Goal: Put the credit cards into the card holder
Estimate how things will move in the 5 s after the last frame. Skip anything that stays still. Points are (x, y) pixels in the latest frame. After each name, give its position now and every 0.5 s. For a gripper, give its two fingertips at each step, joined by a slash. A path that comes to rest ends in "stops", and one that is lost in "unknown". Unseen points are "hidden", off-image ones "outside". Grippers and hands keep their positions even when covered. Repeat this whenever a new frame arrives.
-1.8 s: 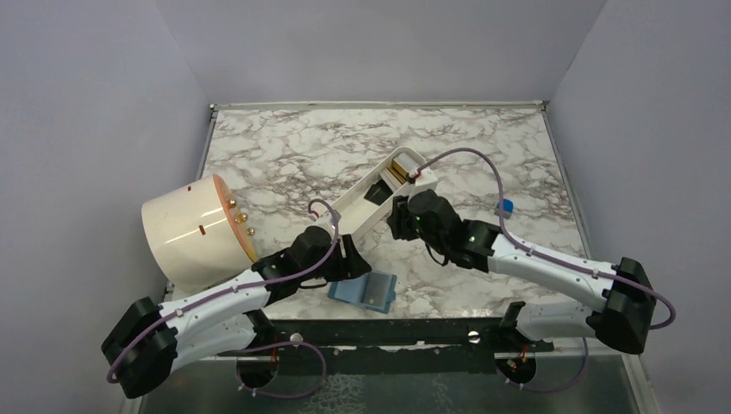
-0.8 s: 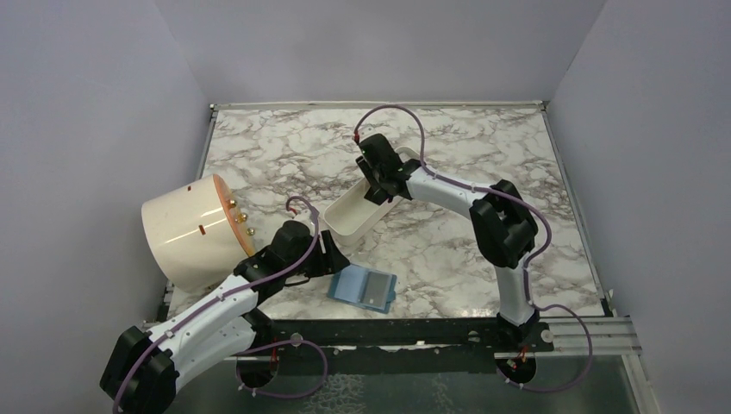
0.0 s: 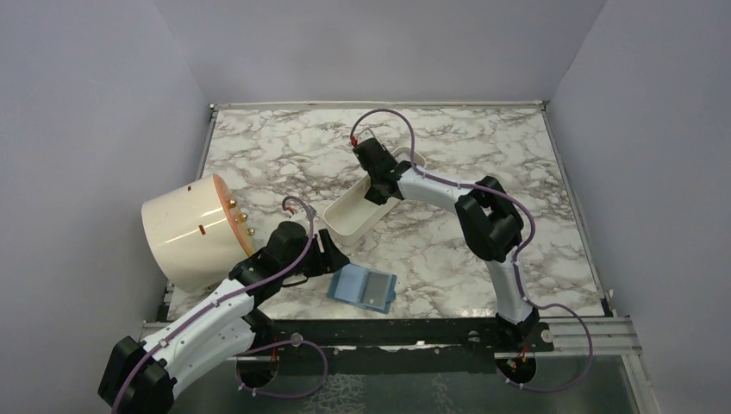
black credit card: hidden hidden hidden hidden hidden hidden (399, 238) (396, 260) (395, 279) (396, 282) (389, 283)
robot's left gripper: (333, 262)/(348, 259) (333, 265)/(348, 262) (333, 265)/(348, 261) (331, 272)/(347, 269) (333, 281)/(347, 276) (341, 285)/(350, 281) (352, 289)/(358, 286) (356, 293)/(362, 291) (350, 292)/(358, 289) (350, 292)/(351, 291) (351, 291)/(351, 291)
robot's right gripper: (391, 172)/(397, 168) (391, 172)/(397, 167) (395, 168)/(399, 164) (396, 166)/(398, 165) (397, 159)/(398, 158) (398, 155)/(400, 155) (401, 195)/(403, 195) (401, 252)/(402, 252) (397, 265)/(398, 265) (403, 271)/(404, 272) (393, 270)/(394, 270)

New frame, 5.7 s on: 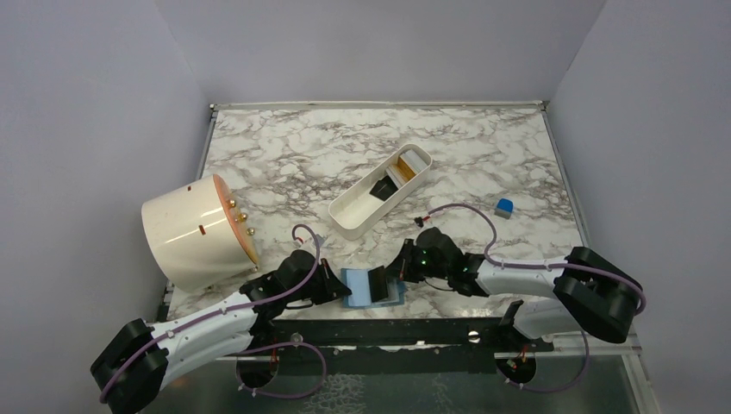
robot's right gripper: (383, 273)/(384, 273) (384, 276)/(385, 276) (385, 278)/(386, 278) (386, 277)/(387, 277) (385, 277)/(386, 277) (384, 278)/(384, 278) (381, 275)/(382, 276) (382, 270)/(383, 271) (379, 273)/(380, 274) (373, 277)/(374, 278) (368, 278)/(375, 279)

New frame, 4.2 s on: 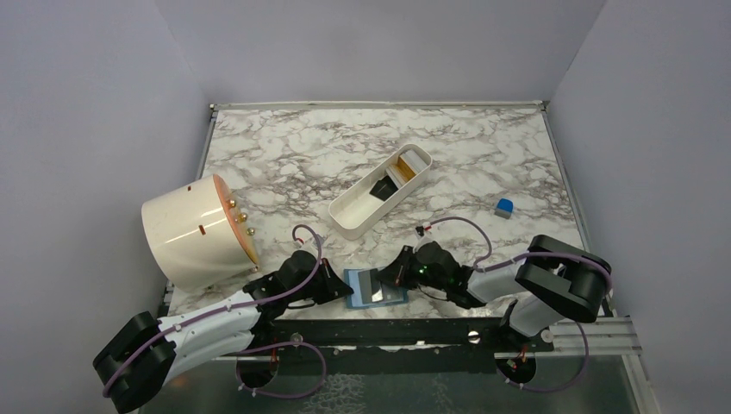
robot's left gripper: (353, 291)/(353, 291) (352, 291)/(353, 291) (352, 290)/(355, 290) (353, 290)/(354, 290) (353, 291)/(354, 290) (354, 290)/(355, 290) (353, 285)/(360, 283) (351, 276)/(361, 274) (352, 285)/(363, 283) (351, 274)/(364, 272) (352, 281)/(364, 279)
robot's right gripper: (376, 276)/(377, 276) (369, 278)/(372, 278) (367, 279)/(375, 280) (367, 279)/(380, 280) (364, 281)/(374, 281) (365, 282)/(374, 282) (369, 287)/(380, 287) stops

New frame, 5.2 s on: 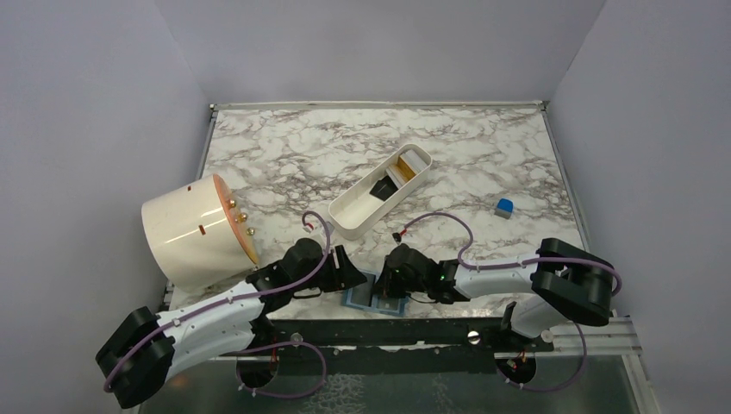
robot's left gripper: (354, 280)/(366, 278) (354, 281)/(366, 279) (352, 282)/(365, 280) (354, 282)/(366, 279) (361, 282)/(371, 279) (368, 284)/(377, 281) (375, 294)/(385, 292) (367, 284)/(380, 284) (348, 270)/(364, 272) (340, 265)/(356, 266) (336, 264)/(353, 265)
robot's right gripper: (372, 290)/(374, 290) (372, 290)/(373, 290) (372, 290)/(373, 290) (372, 290)/(373, 290) (371, 289)/(374, 289) (378, 279)/(382, 279) (404, 243)/(412, 242) (397, 209)/(409, 206) (381, 172)/(396, 166) (381, 177)/(395, 168) (388, 176)/(401, 166)

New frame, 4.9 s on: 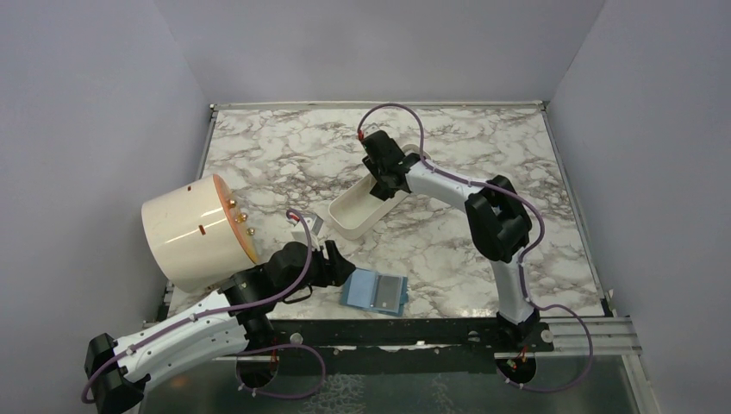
grey card with black stripe: hidden hidden hidden hidden hidden hidden hidden (399, 190) (391, 228) (388, 251) (387, 256)
robot's left gripper: (337, 264)/(353, 265) (336, 264)/(353, 265) (336, 264)/(354, 265) (337, 264)/(354, 265) (337, 266)/(355, 267) (334, 279)/(352, 279) (340, 285)/(354, 284) (348, 278)/(362, 277) (367, 258)/(379, 257) (379, 250)/(384, 249) (382, 251)/(382, 251)
robot's right gripper: (387, 176)/(401, 166) (394, 174)/(405, 165) (399, 168)/(407, 162) (403, 165)/(406, 162) (403, 163)/(405, 162) (404, 156)/(404, 155) (402, 155)/(403, 154) (401, 172)/(402, 171) (395, 221)/(395, 221) (392, 240)/(393, 240) (392, 251)/(393, 250)

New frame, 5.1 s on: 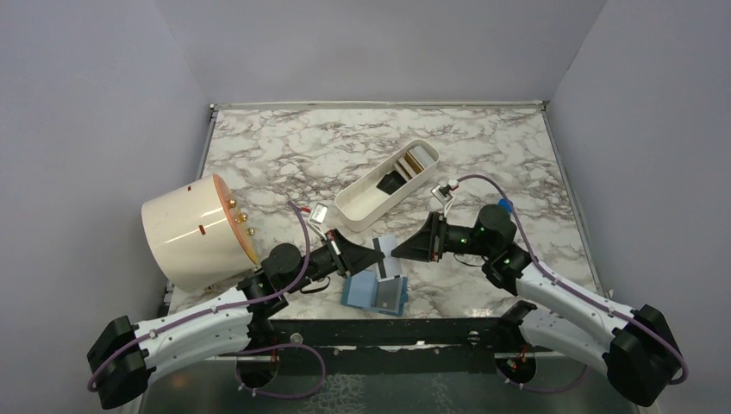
grey card with black stripe: (387, 256) (387, 256) (387, 260) (385, 260) (384, 263) (384, 265) (382, 264) (380, 263) (377, 264) (373, 272) (369, 281)
grey card with black stripe: (388, 260) (388, 260) (388, 263) (387, 264) (386, 268) (387, 270) (390, 268) (393, 266) (395, 255) (391, 208) (387, 160)
robot's left gripper: (383, 251)/(383, 251) (383, 251)/(383, 251) (382, 254)/(383, 254) (380, 255)/(380, 255) (376, 256)/(378, 256) (376, 255)/(376, 255) (376, 258)/(376, 258) (374, 254)/(374, 254) (369, 253)/(369, 253) (368, 258)/(368, 258) (363, 272)/(363, 272)
robot's right gripper: (392, 253)/(393, 253) (393, 257)/(392, 256) (394, 262)/(393, 262) (394, 264)/(394, 263) (393, 265)/(393, 265) (394, 269)/(393, 269) (396, 271)/(396, 271) (400, 274)/(400, 274) (405, 259)/(405, 259) (406, 216)/(407, 217) (390, 157)/(391, 157)

